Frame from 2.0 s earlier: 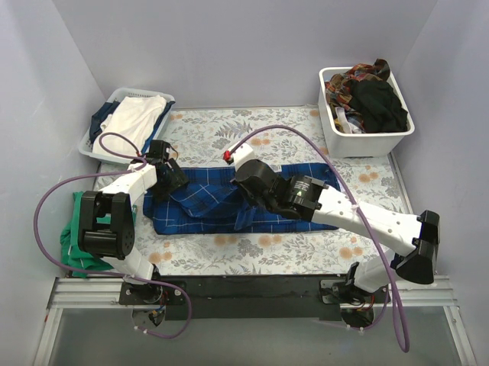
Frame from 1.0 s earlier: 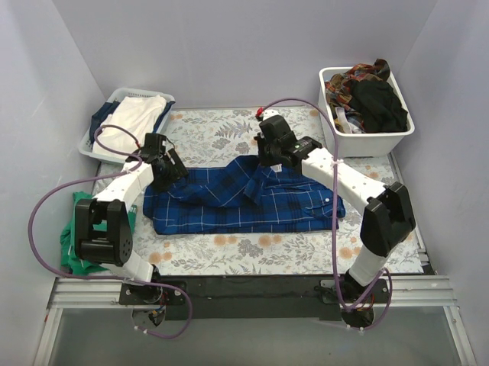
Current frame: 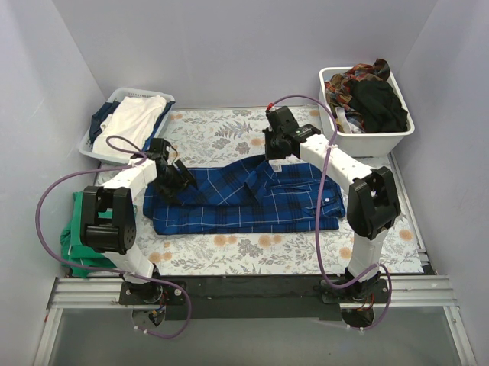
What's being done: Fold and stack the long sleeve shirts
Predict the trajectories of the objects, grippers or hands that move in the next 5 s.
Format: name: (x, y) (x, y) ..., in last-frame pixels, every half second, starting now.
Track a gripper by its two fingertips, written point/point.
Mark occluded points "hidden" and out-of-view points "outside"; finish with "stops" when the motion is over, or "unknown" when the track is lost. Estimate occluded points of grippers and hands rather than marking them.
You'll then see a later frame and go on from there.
robot's left gripper: (182, 203)/(197, 189) (180, 202)/(195, 187) (178, 200)/(186, 192) (175, 204)/(182, 197) (177, 193)/(178, 192) (175, 184)/(176, 182) (173, 187)/(176, 184) (170, 189)/(177, 183) (169, 191)/(176, 184) stops
robot's right gripper: (268, 157)/(268, 157) (269, 157)/(269, 157) (271, 157)/(271, 157) (272, 156)/(272, 156) (275, 156)/(275, 156) (280, 158)/(280, 158) (272, 152)/(285, 151) (249, 162)/(261, 154) (240, 185)/(250, 175) (240, 188)/(249, 179) (251, 180)/(251, 180)

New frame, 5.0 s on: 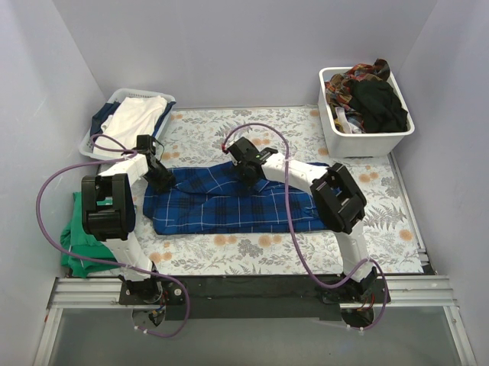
robot's left gripper: (170, 191)/(174, 186) (170, 191)/(174, 187) (167, 192)/(171, 189) (167, 192)/(170, 189) (166, 192)/(170, 189) (165, 193)/(170, 189) (160, 185)/(175, 173) (181, 198)/(197, 186) (198, 194)/(213, 184) (197, 195)/(213, 184) (200, 188)/(214, 178)
robot's right gripper: (250, 181)/(250, 181) (260, 145)/(260, 145) (278, 122)/(278, 122) (293, 139)/(293, 139) (301, 158)/(301, 158) (307, 172)/(307, 172) (300, 161)/(300, 161) (295, 162)/(295, 162) (295, 161)/(295, 161) (297, 133)/(297, 133) (293, 149)/(293, 149)

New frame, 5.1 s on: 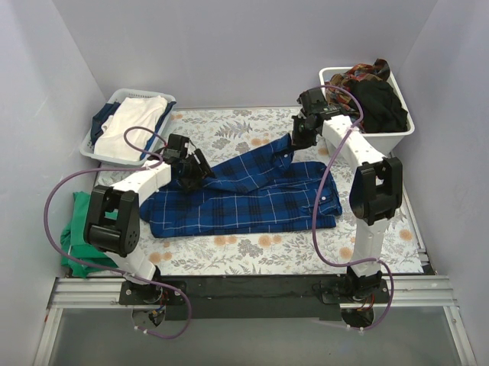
robot's left gripper: (202, 187)/(216, 177) (216, 195)/(229, 186) (232, 187)/(245, 180) (225, 196)/(240, 187) (234, 189)/(236, 188) (228, 192)/(230, 191) (225, 196)/(226, 196) (218, 199)/(233, 192) (192, 194)/(209, 182) (168, 198)/(183, 184) (165, 188)/(176, 177)
robot's right gripper: (293, 149)/(293, 149) (292, 147)/(292, 147) (291, 150)/(291, 150) (290, 149)/(290, 149) (290, 149)/(290, 149) (294, 147)/(294, 147) (313, 170)/(313, 170) (309, 178)/(318, 180) (300, 168)/(309, 169) (286, 183)/(294, 183) (287, 186)/(294, 187)

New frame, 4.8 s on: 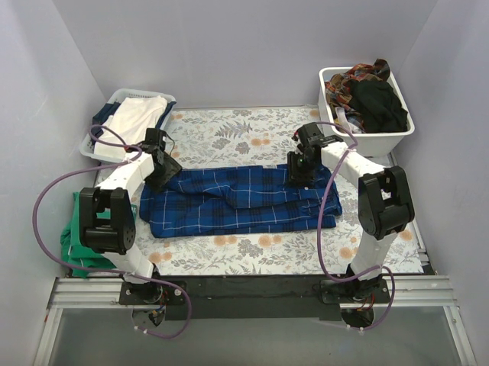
robot's left gripper: (163, 190)/(176, 176) (168, 187)/(172, 184) (166, 173)/(167, 172) (165, 171)/(166, 170) (157, 175)/(168, 168) (162, 164)/(175, 155) (188, 182)/(201, 174) (184, 186)/(198, 178) (185, 177)/(199, 169) (181, 160)/(199, 150) (179, 166)/(201, 155)
robot's right gripper: (287, 186)/(294, 186) (289, 192)/(296, 192) (300, 204)/(307, 204) (302, 194)/(308, 193) (262, 179)/(268, 177) (231, 194)/(236, 191) (233, 215)/(237, 212) (234, 216)/(238, 213) (240, 215)/(244, 212) (267, 183)/(278, 180) (297, 177)/(312, 176)

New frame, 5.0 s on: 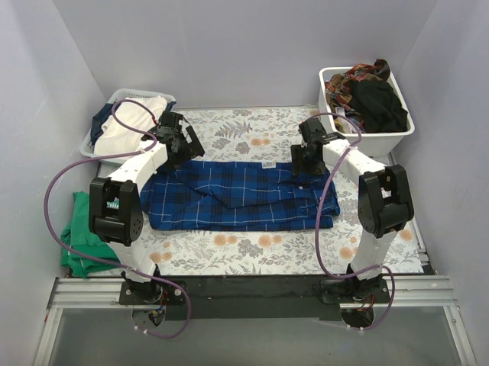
robot's left gripper: (179, 166)/(201, 155) (178, 168)/(201, 156) (178, 168)/(201, 156) (178, 178)/(201, 167) (174, 179)/(197, 167) (175, 168)/(197, 156) (176, 162)/(198, 149) (165, 162)/(185, 148) (165, 168)/(186, 158) (166, 163)/(187, 153) (169, 156)/(192, 146)
robot's right gripper: (296, 176)/(312, 176) (296, 181)/(310, 181) (305, 180)/(305, 180) (309, 163)/(309, 163) (311, 170)/(311, 170) (314, 175)/(314, 175) (307, 176)/(319, 177) (292, 171)/(303, 171) (286, 183)/(295, 183) (291, 184)/(300, 184) (290, 170)/(301, 170)

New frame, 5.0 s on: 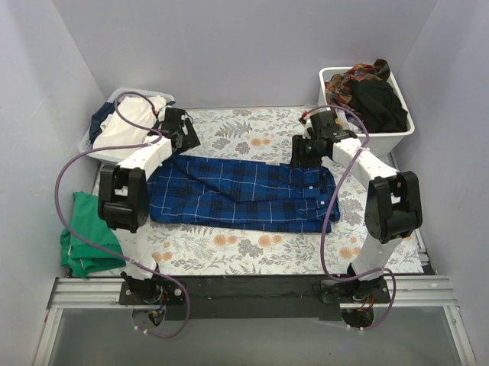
robot's left gripper: (169, 154)/(192, 144) (202, 169)/(226, 160) (211, 186)/(235, 179) (214, 178)/(238, 171) (207, 195)/(232, 189) (205, 193)/(229, 187) (209, 157)/(234, 150) (206, 187)/(230, 180) (205, 189)/(229, 182) (205, 179)/(229, 172) (186, 203)/(212, 193)
robot's right gripper: (290, 167)/(300, 167) (286, 164)/(296, 164) (280, 177)/(290, 176) (280, 183)/(290, 182) (284, 190)/(293, 189) (286, 194)/(296, 193) (286, 192)/(296, 191) (286, 191)/(295, 190) (285, 180)/(294, 179) (288, 182)/(298, 181) (289, 184)/(299, 183)

